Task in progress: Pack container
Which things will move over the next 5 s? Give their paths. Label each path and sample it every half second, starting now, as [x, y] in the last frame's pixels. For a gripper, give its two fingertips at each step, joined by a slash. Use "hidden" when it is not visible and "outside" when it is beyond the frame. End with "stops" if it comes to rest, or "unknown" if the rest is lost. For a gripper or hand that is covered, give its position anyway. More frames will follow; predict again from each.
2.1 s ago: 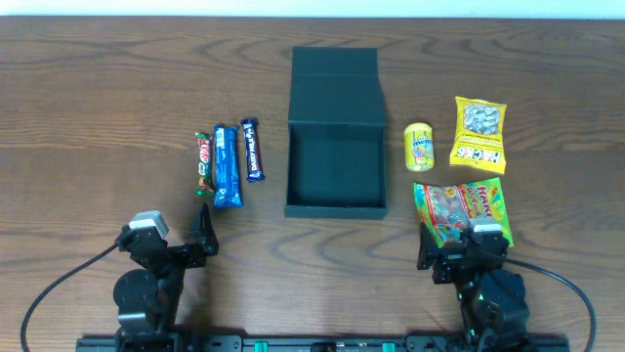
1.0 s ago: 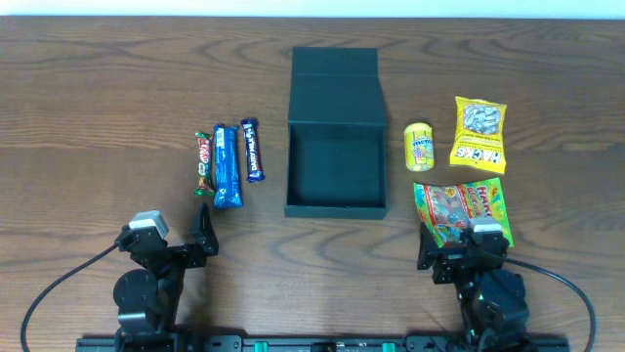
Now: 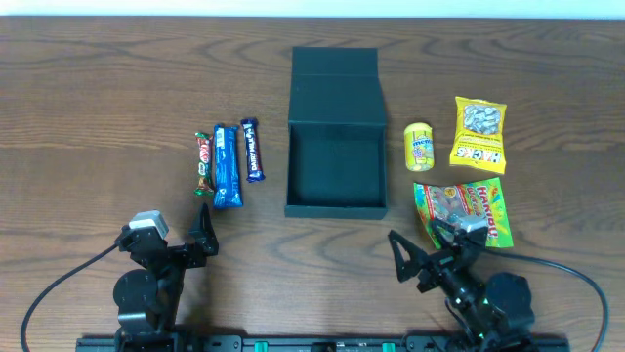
green Haribo candy bag: [463, 213] [463, 213] [463, 213] [462, 211] [460, 207] [459, 219] [450, 161] [353, 161] [325, 168] stops
robot's left gripper: [158, 212]/[203, 206] [158, 212]/[203, 206] [158, 211]/[203, 206] [158, 211]/[203, 206] [158, 211]/[203, 206] [158, 211]/[203, 206] [158, 211]/[203, 206] [158, 211]/[203, 206] [158, 211]/[203, 206] [158, 211]/[203, 206] [171, 211]/[211, 205]
robot's right gripper: [393, 234]/[431, 222] [428, 206]/[462, 225] [440, 174]/[472, 211] [438, 191]/[461, 221] [445, 200]/[451, 207] [448, 220]/[448, 220] [440, 166]/[440, 166] [336, 170]/[336, 170] [307, 171]/[333, 167] [300, 169]/[340, 159] [307, 181]/[347, 167]

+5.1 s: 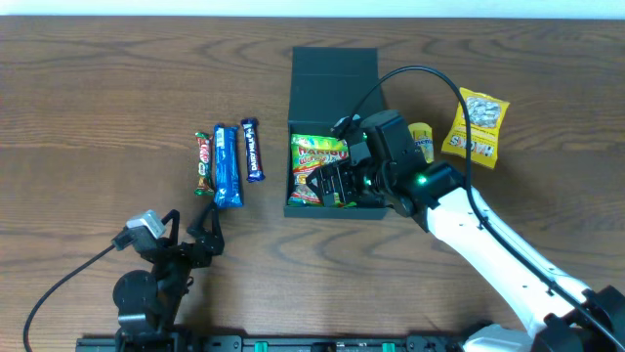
blue cookie pack: [227, 166] [227, 166] [227, 166] [227, 166] [229, 161] [233, 148] [238, 135] [324, 139] [363, 166] [363, 172] [363, 172]
robot's left gripper: [176, 211]/[212, 204] [157, 193]/[201, 183] [176, 145]/[221, 139] [213, 163]/[249, 163] [212, 170]/[241, 168] [219, 168]/[234, 167] [219, 145]/[236, 145] [337, 142]/[355, 144] [349, 161]/[389, 158] [307, 137]/[354, 139] [168, 143]/[216, 130]
robot's right gripper: [307, 182]/[347, 168] [369, 155]/[412, 152] [382, 160]/[427, 158] [388, 163]/[434, 162] [388, 164]/[435, 163] [389, 164]/[435, 163] [433, 163]/[481, 172] [476, 172]/[522, 196] [477, 175]/[523, 199] [477, 175]/[523, 199] [476, 151]/[519, 173]

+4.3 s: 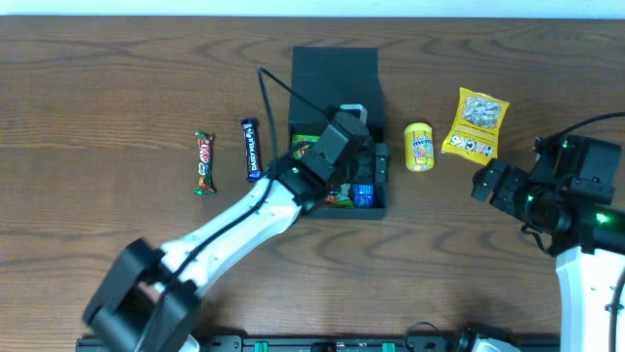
yellow Hacks candy bag: [476, 127] [476, 127] [476, 127] [476, 127] [477, 126] [445, 116] [405, 102] [330, 155] [316, 171] stops
robot's left gripper: [348, 154]/[391, 157] [190, 138]/[238, 127] [171, 144]/[219, 131] [173, 145]/[221, 132] [173, 146]/[221, 133] [173, 146]/[221, 133] [174, 146]/[222, 133] [178, 147]/[225, 134] stops
robot's right gripper: [477, 175]/[523, 199] [476, 168]/[521, 192] [483, 120]/[522, 141] [474, 95]/[511, 114] [465, 113]/[495, 128] [482, 119]/[487, 122] [433, 91]/[437, 91] [322, 158]/[325, 158] [298, 159]/[336, 164] [320, 149]/[320, 149] [318, 172]/[318, 172]

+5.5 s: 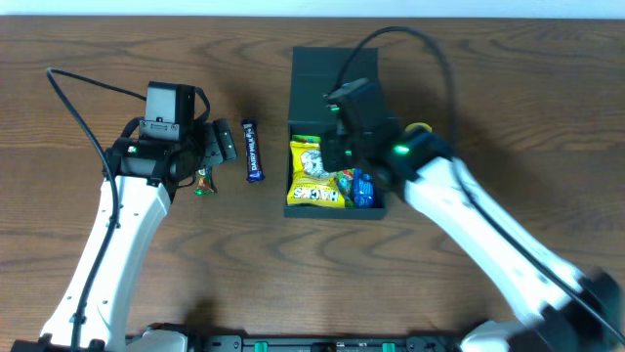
yellow Mentos bottle: [419, 147] [419, 147] [419, 147] [419, 147] [419, 147] [414, 145] [378, 142] [350, 183] stops
robot's left gripper: [178, 151]/[226, 139] [178, 151]/[226, 139] [178, 151]/[226, 139] [179, 151]/[226, 139] [179, 151]/[226, 139] [179, 151]/[226, 139] [179, 151]/[226, 139] [178, 152]/[226, 140] [190, 148]/[235, 136] [233, 160]/[269, 156] [245, 164]/[259, 164]
robot's right gripper: [329, 144]/[329, 144] [310, 202]/[310, 202] [294, 194]/[294, 194] [400, 122]/[416, 121] [401, 145]/[438, 147] [409, 151]/[430, 154] [388, 126]/[413, 128] [335, 169]/[372, 170] [362, 134]/[403, 140] [385, 134]/[424, 141] [386, 135]/[424, 141]

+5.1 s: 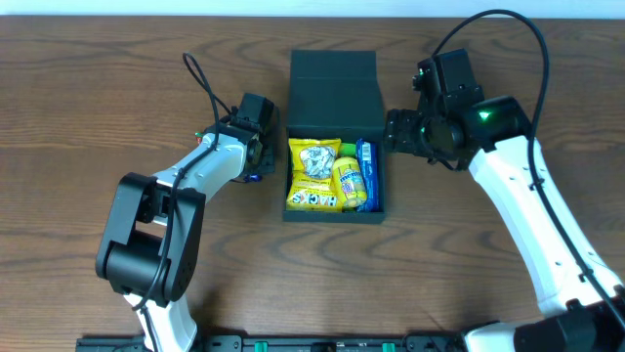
Dairy Milk chocolate bar: [251, 150] [271, 127] hidden [374, 166] stops
red and green KitKat bar: [204, 163] [204, 163] [204, 163] [204, 163] [204, 163] [204, 163] hidden hidden hidden hidden [342, 146]
robot's left gripper: [246, 164]/[257, 164] [267, 140]/[275, 140] [364, 164]/[371, 164] [302, 160]/[349, 160] [150, 152]/[195, 137] [175, 189]/[213, 179] [189, 192]/[220, 185] [197, 185]/[217, 182] [205, 180]/[210, 179] [215, 155]/[219, 156] [318, 151]/[319, 156]
robot's right gripper: [388, 135]/[426, 141] [481, 137]/[522, 157] [499, 145]/[540, 169] [498, 146]/[540, 170] [498, 145]/[541, 170] [498, 144]/[541, 169] [498, 144]/[541, 169] [498, 144]/[541, 169] [498, 144]/[541, 169] [501, 139]/[546, 165] [503, 140]/[549, 166]

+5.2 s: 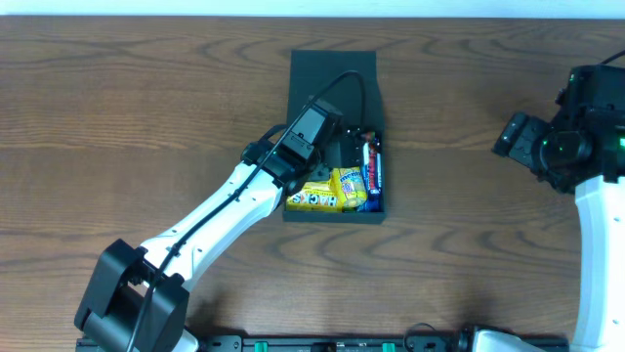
red and green KitKat bar: [342, 146] [338, 149] [338, 149] [340, 150] [342, 151] [344, 150] [339, 146] [335, 142] stops
robot's left gripper: [323, 134]/[324, 153] [254, 86]/[288, 111] [252, 101]/[253, 101] [222, 117]/[223, 117] [224, 120]/[225, 120] [224, 125]/[225, 125] [224, 125]/[225, 125] [224, 126]/[225, 125] [224, 125]/[225, 125] [242, 104]/[243, 104] [283, 106]/[283, 106]
robot's right gripper: [504, 140]/[549, 166] [505, 141]/[546, 164] [448, 139]/[448, 139] [335, 135]/[335, 135] [331, 139]/[331, 139] [344, 152]/[344, 152] [318, 183]/[318, 183] [329, 153]/[329, 153] [338, 145]/[338, 145] [388, 118]/[388, 118] [377, 122]/[377, 122]

